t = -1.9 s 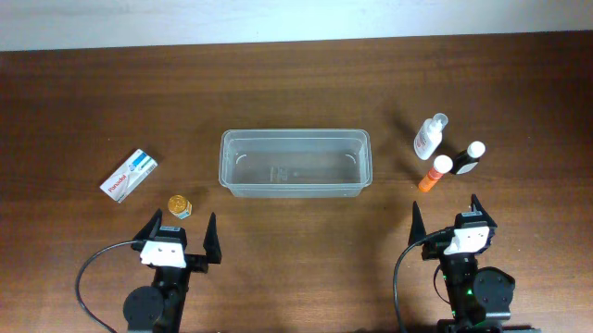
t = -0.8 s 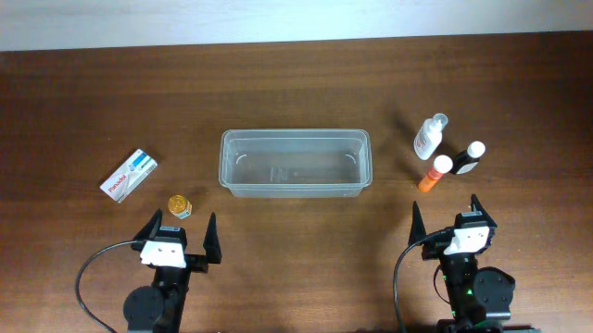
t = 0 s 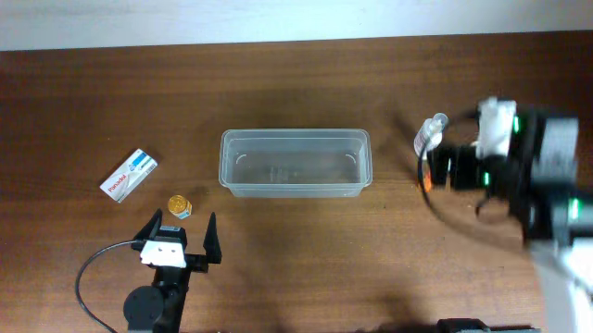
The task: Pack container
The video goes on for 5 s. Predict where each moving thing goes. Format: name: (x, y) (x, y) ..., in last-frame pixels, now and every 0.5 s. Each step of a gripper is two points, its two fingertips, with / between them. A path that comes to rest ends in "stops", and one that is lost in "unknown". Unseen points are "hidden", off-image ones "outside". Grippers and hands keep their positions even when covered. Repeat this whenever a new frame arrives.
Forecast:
white spray bottle: (429, 137) (429, 137) (429, 137) (429, 137) (428, 137) (416, 132) (400, 126) (384, 124) (366, 138) (353, 153) (349, 152)
robot's right gripper: (430, 154)/(482, 151) (410, 135)/(452, 136) (422, 117)/(456, 117) (420, 124)/(441, 125) (428, 125)/(435, 125) (437, 114)/(443, 114) (434, 95)/(441, 95) (374, 110)/(382, 110) (351, 120)/(359, 120) (346, 139)/(353, 139) (342, 140)/(349, 140)

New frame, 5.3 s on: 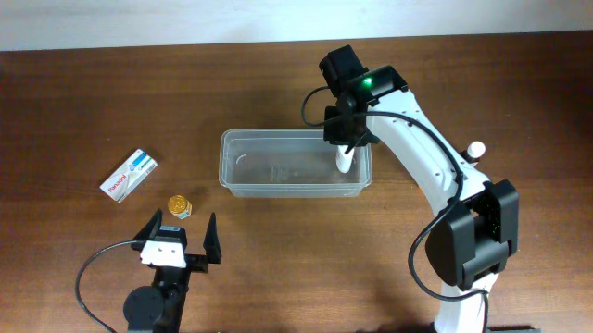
robot's right gripper: (341, 139)/(348, 139) (341, 141)/(348, 141) (333, 142)/(357, 144) (354, 106)/(394, 109) (464, 92)/(507, 112) (490, 116)/(530, 139) (496, 121)/(538, 143) (475, 147)/(513, 163) (461, 136)/(489, 151) (464, 140)/(486, 158) (465, 146)/(479, 157)

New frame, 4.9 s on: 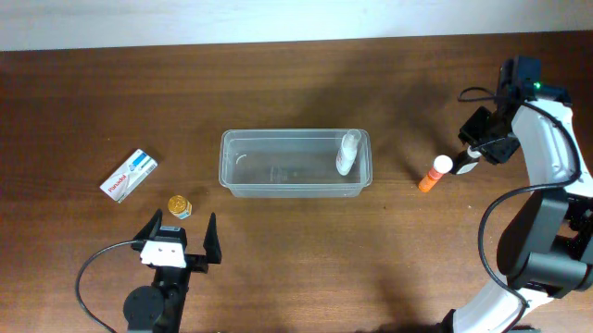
dark bottle with white cap: (468, 159) (468, 159) (468, 159) (468, 159) (462, 149) (453, 132) (443, 115) (384, 142) (347, 154) (342, 167) (345, 171)
robot's right gripper: (465, 143)/(480, 155) (466, 149)/(478, 159) (466, 144)/(479, 155) (467, 145)/(479, 155) (469, 150)/(475, 155) (487, 129)/(494, 133) (442, 101)/(450, 101) (374, 131)/(382, 128) (340, 142)/(348, 138) (334, 156)/(341, 152) (337, 165)/(343, 161)

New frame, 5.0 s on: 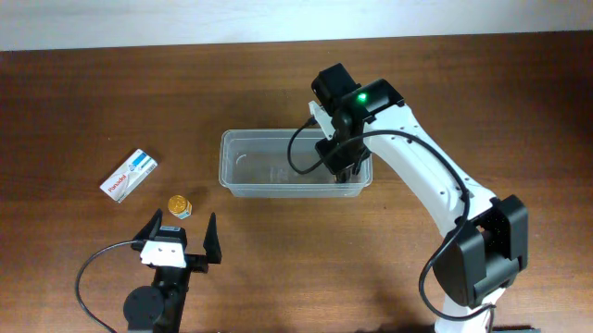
robot's right gripper: (337, 165)/(343, 161) (343, 167)/(349, 164) (343, 171)/(349, 167) (344, 169)/(351, 166) (344, 171)/(351, 169) (339, 176)/(357, 170) (340, 163)/(364, 155) (361, 140)/(390, 132) (397, 128)/(429, 124) (396, 127)/(428, 124) (417, 140)/(449, 138)

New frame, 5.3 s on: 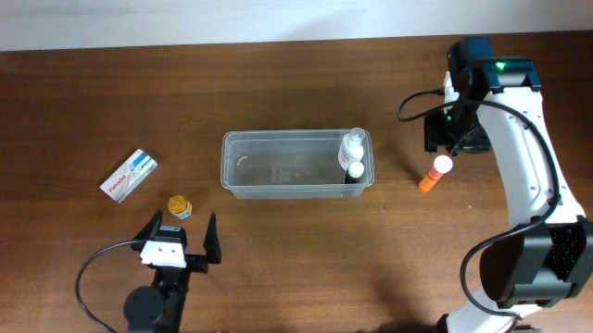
orange tube with white cap: (435, 174) (435, 174) (435, 174) (436, 172) (421, 166) (382, 156) (342, 145) (335, 142) (327, 139) (330, 143) (331, 144)
robot's right gripper: (430, 149)/(459, 150) (422, 163)/(449, 164) (427, 164)/(444, 166) (431, 166)/(440, 167) (439, 149)/(448, 150) (404, 135)/(415, 134) (347, 146)/(358, 142) (323, 140)/(333, 136) (323, 140)/(332, 136) (324, 145)/(333, 141) (329, 142)/(338, 139)

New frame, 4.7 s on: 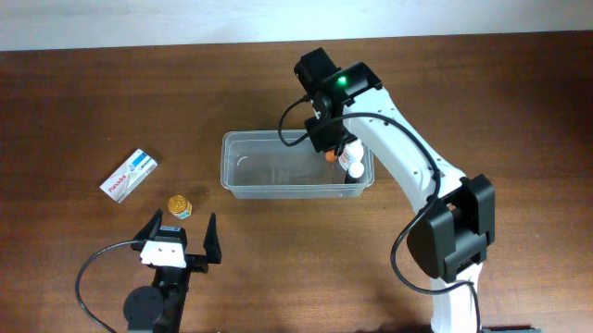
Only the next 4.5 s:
robot's left gripper: (162, 210)/(211, 214) (162, 210)/(211, 214) (162, 210)/(211, 214) (162, 210)/(211, 214) (162, 210)/(211, 214) (162, 210)/(211, 214) (162, 210)/(211, 214) (162, 210)/(211, 214) (163, 207)/(213, 213) (152, 172)/(203, 175)
robot's right gripper: (328, 143)/(337, 140) (329, 142)/(338, 139) (328, 144)/(338, 141) (317, 152)/(348, 140) (314, 141)/(347, 129) (323, 112)/(367, 104) (383, 93)/(432, 102) (434, 87)/(481, 105) stops

